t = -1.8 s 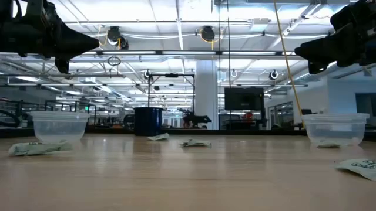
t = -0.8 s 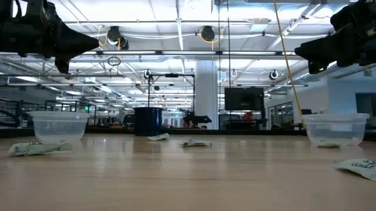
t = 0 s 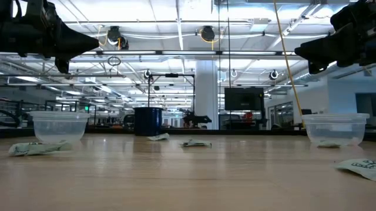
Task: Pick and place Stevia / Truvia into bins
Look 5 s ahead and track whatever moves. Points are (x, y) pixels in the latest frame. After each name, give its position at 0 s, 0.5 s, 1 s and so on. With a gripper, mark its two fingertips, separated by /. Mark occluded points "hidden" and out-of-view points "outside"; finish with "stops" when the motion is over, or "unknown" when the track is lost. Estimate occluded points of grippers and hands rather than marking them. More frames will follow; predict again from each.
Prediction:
small white sweetener packet: (159, 137) (159, 137) (159, 137) (159, 137) (159, 137) (159, 137) (159, 137) (151, 134) (111, 121) (71, 107) (60, 128)
robot's left gripper: (99, 44)/(99, 42) (99, 44)/(99, 42) (99, 44)/(99, 42) (99, 44)/(98, 42) (100, 48)/(99, 46) (124, 63)/(124, 63) (153, 94)/(156, 95) (158, 139)/(161, 141) (144, 105)/(144, 105) (67, 108)/(67, 108) (64, 115)/(66, 117)
robot's right gripper: (304, 53)/(300, 56) (304, 53)/(300, 56) (304, 53)/(300, 56) (303, 35)/(299, 41) (307, 10)/(302, 16) outside (255, 45)/(253, 48) (260, 69)/(257, 71) (260, 68)/(257, 69) (260, 67)/(257, 69) (250, 66)/(247, 67)

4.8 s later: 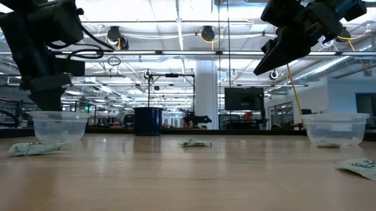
small white sweetener packet: (59, 124) (61, 135) stops
green-printed sweetener packet: (196, 144) (196, 144) (196, 144) (233, 119) (271, 94) (332, 101) (330, 138) stops
pale sweetener packet: (328, 144) (328, 144) (328, 144) (328, 144) (328, 144) (328, 144) (328, 144) (328, 144) (328, 144) (329, 144) (321, 141)
robot's left gripper: (58, 122)/(60, 122) (80, 88)/(81, 88) (100, 70)/(101, 69) (102, 68)/(104, 68) stops
robot's right gripper: (259, 67)/(257, 69) (225, 84)/(221, 84) (208, 133)/(206, 130) (211, 144)/(210, 143) (251, 94)/(251, 94) (345, 94)/(345, 94) (345, 105)/(343, 104) (317, 93)/(313, 93) (324, 102)/(315, 102) (332, 136)/(319, 132) (333, 140)/(325, 138)

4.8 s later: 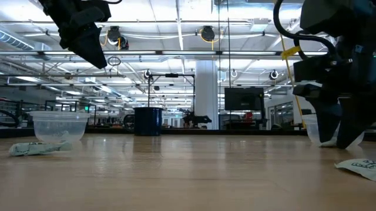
pale sweetener packet: (329, 144) (308, 138) (319, 107) (324, 115) (329, 127) (331, 131) (332, 134) stops
white and green sweetener packet: (39, 149) (39, 149) (39, 149) (39, 149) (39, 149) (39, 149) (39, 149) (39, 149) (49, 148) (81, 134) (77, 104)
robot's left gripper: (103, 68)/(106, 67) (103, 68)/(106, 66) (103, 68)/(107, 66) (104, 68)/(108, 67) (103, 68)/(105, 65) (105, 88)/(101, 85) (80, 131)/(66, 130) (79, 128)/(66, 127) (72, 148)/(55, 148) (91, 141)/(90, 141) (77, 91)/(77, 91)
robot's right gripper: (336, 141)/(323, 137) (303, 129)/(303, 129) (310, 83)/(310, 82) (324, 104)/(324, 104) (333, 116)/(333, 115) (329, 115)/(328, 112) (309, 92)/(309, 92) (282, 73)/(280, 73) (276, 67)/(274, 67) stops

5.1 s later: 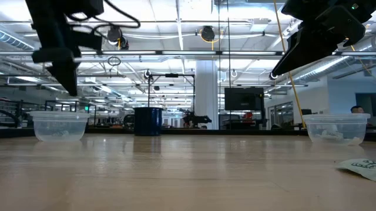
white and green sweetener packet: (73, 98) (64, 113) (60, 129) (59, 132) stops
white and green sweetener packet: hidden hidden hidden hidden hidden hidden (13, 149) (14, 148) (15, 147) (15, 146) (26, 137)
robot's left gripper: (75, 96)/(75, 96) (71, 118)/(70, 119) (86, 79)/(84, 78) outside outside outside outside (43, 127)/(35, 126) (30, 134)/(17, 135) (19, 147)/(3, 149) (48, 95)/(47, 95)
robot's right gripper: (276, 68)/(275, 68) (276, 67)/(274, 67) (268, 64)/(267, 64) (264, 64)/(260, 60) (230, 42)/(231, 40) (224, 43)/(225, 44) (224, 44)/(225, 45) (221, 59)/(223, 60) stops

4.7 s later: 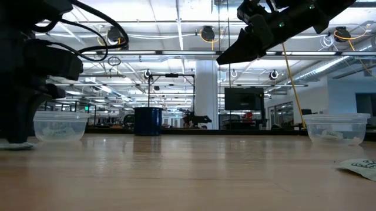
white and green sweetener packet: (15, 145) (34, 131) (53, 116) (57, 122) (60, 129) stops
dark-lettered sweetener packet: (360, 169) (360, 169) (360, 169) (360, 169) (360, 169) (355, 168) (349, 167) (321, 136) (287, 97) (289, 94) (313, 115)
robot's left gripper: (18, 145)/(17, 145) (53, 83)/(53, 83) (56, 111)/(55, 112) (64, 113)/(63, 114) (75, 100)/(71, 102) (139, 59)/(138, 57) (143, 55)/(142, 53) (144, 55)/(142, 53) (144, 55)/(142, 53) (144, 55)/(142, 53) (146, 54)/(145, 52)
robot's right gripper: (222, 58)/(223, 59) (224, 62)/(225, 63) (230, 85)/(231, 86) (232, 82)/(232, 84) (252, 47)/(245, 53) (319, 114)/(298, 119) (337, 163)/(314, 161) (295, 166)/(288, 160) (276, 136)/(276, 136) (300, 73)/(300, 73) (329, 111)/(330, 111)

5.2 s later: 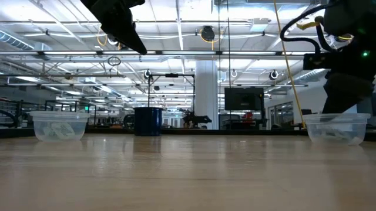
dark-lettered sweetener packet: (323, 124) (328, 128) (334, 131) (339, 135) stops
pale sweetener packet: hidden hidden hidden hidden hidden hidden (211, 76) (196, 70) (191, 59) (175, 63) (140, 74)
robot's left gripper: (146, 54)/(145, 52) (143, 56)/(142, 54) (139, 60)/(139, 57) (139, 60)/(139, 57) (139, 60)/(139, 57) (135, 62)/(135, 60) (125, 67)/(125, 64) (172, 61)/(173, 58) (191, 53)/(194, 49) (188, 58)/(192, 54) (189, 57)/(190, 57)
robot's right gripper: (324, 113)/(325, 111) (304, 71)/(303, 74) outside outside outside (273, 74)/(273, 74) (213, 73)/(213, 73) (200, 63)/(200, 63) (199, 53)/(199, 53) (198, 50)/(198, 50) (197, 49)/(198, 50)

